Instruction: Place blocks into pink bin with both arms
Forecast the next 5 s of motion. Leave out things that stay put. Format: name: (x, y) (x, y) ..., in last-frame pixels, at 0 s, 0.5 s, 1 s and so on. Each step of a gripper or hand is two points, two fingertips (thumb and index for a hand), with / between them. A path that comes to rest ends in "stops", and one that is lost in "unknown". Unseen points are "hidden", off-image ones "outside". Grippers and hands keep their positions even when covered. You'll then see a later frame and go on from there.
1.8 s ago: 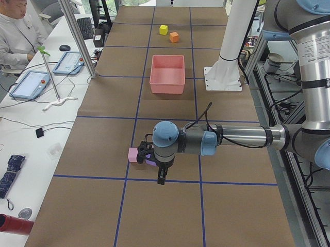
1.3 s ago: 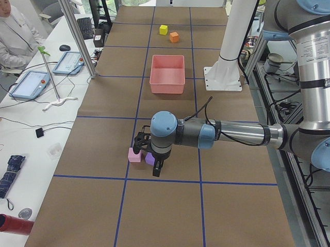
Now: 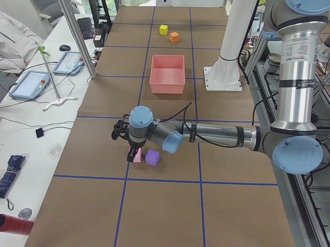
pink block: (135, 155) (135, 155) (135, 155) (135, 149) (135, 141) (139, 119) (149, 84) (159, 82) (169, 81) stops
robot's left gripper: (131, 159)/(138, 143) (131, 160)/(135, 145) (129, 159)/(133, 145) (131, 159)/(135, 147) (132, 154)/(134, 146) (132, 125)/(134, 117) (148, 87)/(149, 80) (164, 70)/(164, 65) (166, 70)/(167, 61) (155, 82)/(159, 73) (153, 83)/(157, 75)
robot's right gripper: (165, 2)/outside (165, 3)/outside (165, 3)/outside (165, 3)/outside (165, 3)/outside (165, 3)/outside (164, 3)/outside (163, 6)/(162, 2) (165, 13)/(162, 9) (169, 21)/(166, 17) (172, 33)/(169, 29)

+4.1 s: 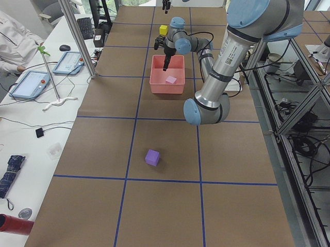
orange block: hidden hidden (174, 37) (174, 37) (174, 37) (171, 38) (165, 39) (162, 49) (160, 61) (158, 71) (158, 71)
robot's left gripper: (164, 71)/(166, 63) (154, 83)/(158, 74) (153, 83)/(158, 75) (153, 84)/(158, 75) (153, 84)/(158, 76) (149, 87)/(155, 79) (141, 105)/(150, 97) (141, 126)/(151, 117) (142, 151)/(154, 141) (149, 161)/(159, 150) (149, 162)/(156, 149)
robot's right gripper: (166, 14)/(163, 11) (170, 23)/(167, 19) (173, 35)/(169, 30) (175, 38)/(172, 34) (175, 40)/(172, 36) (172, 41)/(170, 38) (164, 42)/(164, 38) (164, 49)/(165, 45) (165, 54)/(166, 48) (158, 46)/(159, 40) (154, 35)/(154, 29)

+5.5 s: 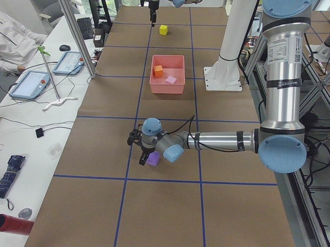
purple block: (152, 157) (152, 157) (152, 157) (153, 157) (150, 136) (146, 113) (151, 88) (163, 79) (171, 73) stops
robot's left gripper: (144, 163)/(150, 150) (144, 162)/(151, 149) (147, 161)/(154, 148) (149, 162)/(156, 150) (148, 154)/(153, 146) (142, 124)/(146, 117) (151, 81)/(153, 74) (167, 64)/(168, 58) (171, 63)/(172, 54) stops
robot's right gripper: (153, 28)/(151, 22) (153, 25)/(151, 19) (154, 25)/(152, 19) (155, 25)/(153, 19) (154, 21)/(152, 16) (155, 14)/(152, 9) (158, 11)/(155, 6) (162, 13)/(158, 9) (164, 14)/(162, 10) (162, 18)/(163, 14) (161, 25)/(163, 21)

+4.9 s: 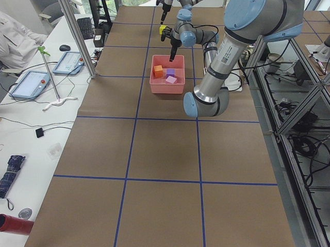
yellow block: (163, 30) (163, 30) (163, 30) (163, 30) (163, 30) (161, 30) (158, 30) (160, 40) (164, 53) (167, 66) (168, 67)
hand on the left: outside outside outside outside outside outside (2, 22)/(1, 17) (2, 21)/(1, 17) (3, 21)/(2, 17) (4, 21)/(4, 17) (12, 37)/(12, 37)
hand on the right: outside outside outside outside outside outside (26, 32)/(26, 35) (21, 29)/(21, 30) (15, 24)/(14, 23) (8, 19)/(8, 16) (5, 17)/(5, 14)
robot's left gripper: (171, 62)/(173, 53) (171, 62)/(173, 53) (171, 63)/(173, 54) (171, 63)/(173, 54) (171, 63)/(173, 54) (165, 68)/(168, 59) (150, 88)/(157, 79) (142, 107)/(151, 98) (140, 120)/(150, 109) (140, 124)/(149, 113) (142, 134)/(150, 122)
robot's right gripper: (161, 25)/(163, 21) (161, 27)/(163, 23) (162, 30)/(164, 26) (164, 32)/(166, 27) (164, 33)/(165, 29) (161, 33)/(161, 30) (157, 34)/(158, 31) (158, 39)/(159, 37) (165, 50)/(166, 46) (164, 48)/(165, 42) (152, 28)/(151, 23)

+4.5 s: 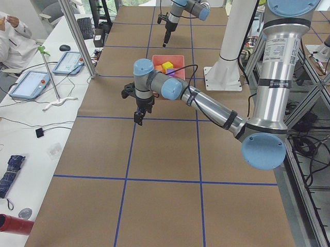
hand on the left: (4, 21)/(4, 17) (12, 38)/(12, 37) (21, 56)/(21, 58) (25, 65)/(26, 69) (25, 65)/(26, 69) (25, 65)/(26, 69) (25, 66)/(26, 69) (25, 66)/(26, 69) (25, 66)/(26, 69) outside outside
hand on the right: (8, 19)/(7, 16) (5, 17)/(4, 14) (2, 15)/(2, 12) (1, 15)/(0, 11) (1, 15)/(0, 12) (1, 16)/(0, 12) (1, 16)/(0, 13) (1, 16)/(0, 13) (2, 16)/(0, 13) outside outside
robot's left gripper: (140, 125)/(149, 114) (142, 135)/(150, 123) (145, 158)/(154, 143) (153, 175)/(160, 157) (156, 175)/(160, 157) (156, 174)/(160, 155) (157, 174)/(161, 156) stops
robot's right gripper: (163, 47)/(164, 42) (151, 27)/(151, 22) (148, 12)/(146, 7) (157, 4)/outside (164, 3)/outside (167, 2)/outside stops

